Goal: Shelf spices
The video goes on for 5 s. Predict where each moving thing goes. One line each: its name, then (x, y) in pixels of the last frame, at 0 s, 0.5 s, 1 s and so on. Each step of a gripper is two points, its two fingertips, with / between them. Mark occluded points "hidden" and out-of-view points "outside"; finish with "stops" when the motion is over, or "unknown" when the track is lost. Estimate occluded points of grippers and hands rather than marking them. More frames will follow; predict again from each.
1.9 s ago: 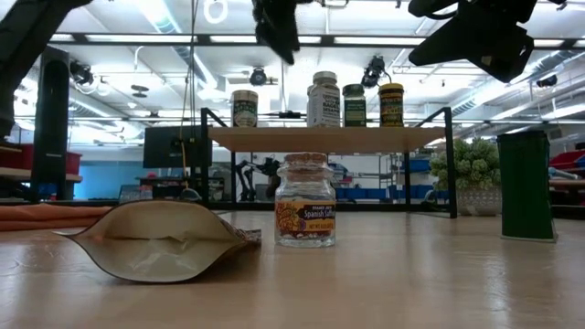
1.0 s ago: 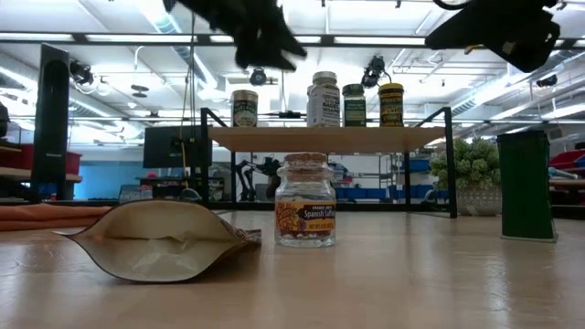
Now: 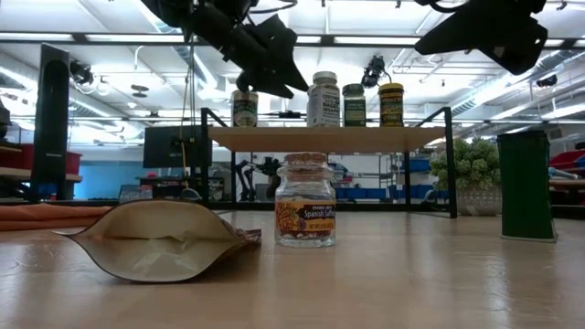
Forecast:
robot's left gripper: (293, 93)/(308, 87) (297, 101)/(313, 96) (294, 100)/(311, 96) (267, 41)/(277, 30) (202, 15)/outside (169, 28)/outside (155, 52)/(131, 22) (151, 51)/(122, 20) (149, 52)/(120, 17) (147, 49)/(117, 11) (147, 30)/outside
robot's right gripper: (417, 7)/(418, 52) (413, 10)/(415, 54) (413, 11)/(415, 54) (411, 12)/(413, 55) (387, 0)/(395, 47) outside outside outside/(55, 21) outside outside/(25, 125) (153, 7)/(191, 58)

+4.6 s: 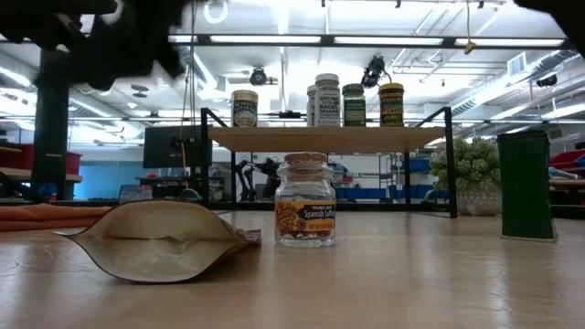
robot's left gripper: (145, 49)/(114, 5) (147, 31)/outside (148, 52)/outside (148, 38)/outside (152, 39)/outside (161, 48)/outside (161, 45)/(144, 6) (109, 38)/outside (12, 70)/outside outside outside
robot's right gripper: outside/(38, 84) (186, 22)/(215, 58) outside (434, 28)/(452, 46) (468, 47)/(468, 47) (446, 92)/(446, 92) (455, 128)/(455, 129) (455, 149)/(455, 149) (453, 133)/(453, 133) (448, 121)/(448, 121) (448, 119)/(448, 119)

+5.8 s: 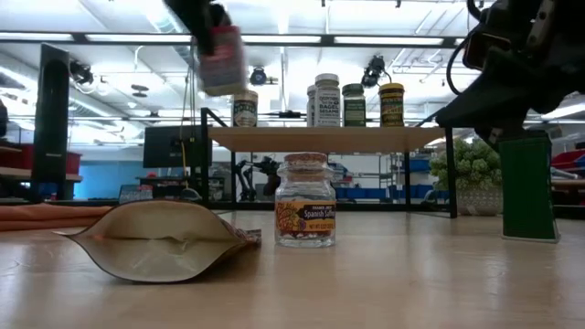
red smoked paprika tin: (222, 61) (262, 81) (276, 114) stops
robot's left gripper: (223, 63)/(215, 56) (273, 85)/(271, 84) (273, 114)/(272, 111) (276, 107)/(274, 100) (275, 78)/(274, 71) (255, 78)/(258, 76) (256, 101)/(262, 101) (244, 113)/(247, 111) (240, 114)/(242, 110) (236, 80)/(241, 71) (256, 18)/outside
robot's right gripper: (438, 125)/(438, 125) (428, 123)/(428, 123) (430, 123)/(430, 123) (430, 123)/(430, 123) (432, 122)/(431, 122) (430, 119)/(430, 120) (429, 119)/(429, 120) (428, 119)/(428, 119) (428, 119)/(428, 119) (428, 118)/(428, 119) (424, 120)/(424, 120)

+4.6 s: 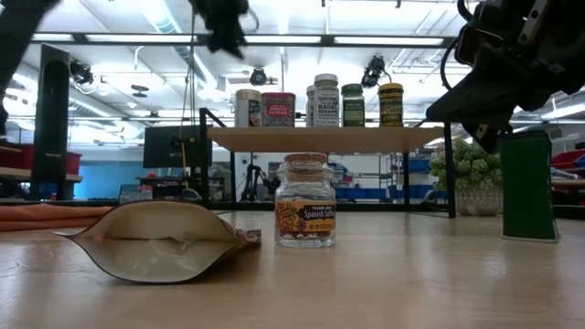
green black pepper tin: (528, 186) (528, 186) (528, 186) (528, 186) (528, 186) (540, 187) (555, 188) (555, 188) (555, 188) (555, 188) (546, 166)
robot's left gripper: (244, 59)/(247, 46) (248, 21)/outside (209, 40)/(197, 4) (201, 77)/(188, 41) (198, 85)/(185, 48) (194, 94)/(180, 61) stops
robot's right gripper: (428, 118)/(428, 119) (423, 120)/(423, 120) (425, 91)/(425, 91) (495, 72)/(495, 72) (542, 129)/(542, 129) (528, 144)/(528, 144) outside (580, 110)/outside (536, 129)/(569, 128) (536, 162)/(574, 158) (537, 136)/(547, 136)

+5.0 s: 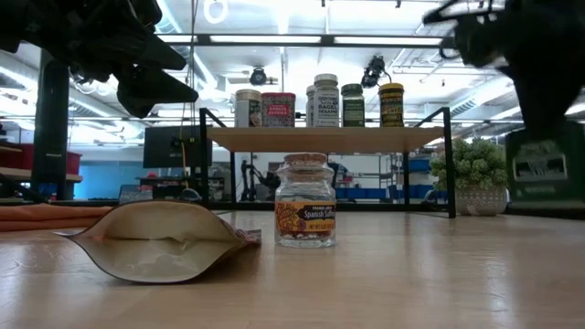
green black pepper tin: (546, 166) (428, 100) (338, 75) (276, 84) (277, 99) (280, 104) stops
robot's left gripper: (196, 94)/(182, 63) (196, 94)/(182, 63) (198, 93)/(183, 65) (205, 118)/(197, 103) (203, 127)/(196, 114) (203, 128)/(196, 115) (203, 129)/(195, 116) (203, 128)/(195, 115) (205, 123)/(198, 109) (211, 113)/(203, 95) (218, 91)/(213, 64)
robot's right gripper: (537, 136)/(547, 136) (427, 56)/(432, 62) (352, 60)/(354, 66) (280, 65)/(282, 67) (283, 83)/(283, 84) (281, 84)/(282, 85) (278, 82)/(279, 84) (288, 59)/(289, 60) (330, 25)/(332, 33) (361, 75)/(362, 82) (416, 123)/(417, 131)

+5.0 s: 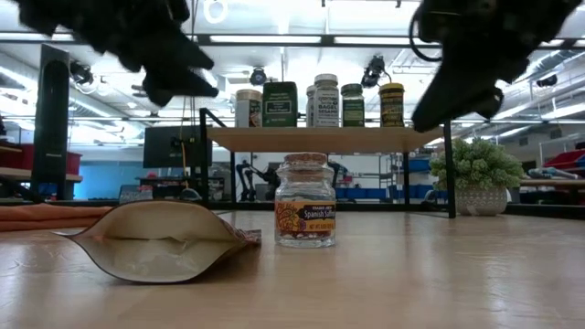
corked glass saffron jar: (305, 201) (305, 201) (305, 201) (305, 201) (305, 201) (307, 201) (301, 201) (291, 201) stops
robot's left gripper: (218, 91)/(213, 64) (248, 95)/(251, 73) (284, 155)/(300, 134) (279, 157)/(300, 130) (286, 158)/(311, 130) (288, 171)/(315, 149) (278, 169)/(299, 153) (279, 61)/(285, 34) (246, 53)/(240, 21) (219, 83)/(205, 52) (218, 86)/(204, 56)
robot's right gripper: (416, 123)/(417, 131) (426, 140)/(427, 146) (432, 146)/(433, 151) (432, 146)/(432, 151) (426, 140)/(427, 146) (426, 139)/(427, 145) (411, 109)/(411, 120) (339, 114)/(338, 123) (297, 74)/(299, 100) (308, 92)/(304, 125) (290, 159)/(292, 175)

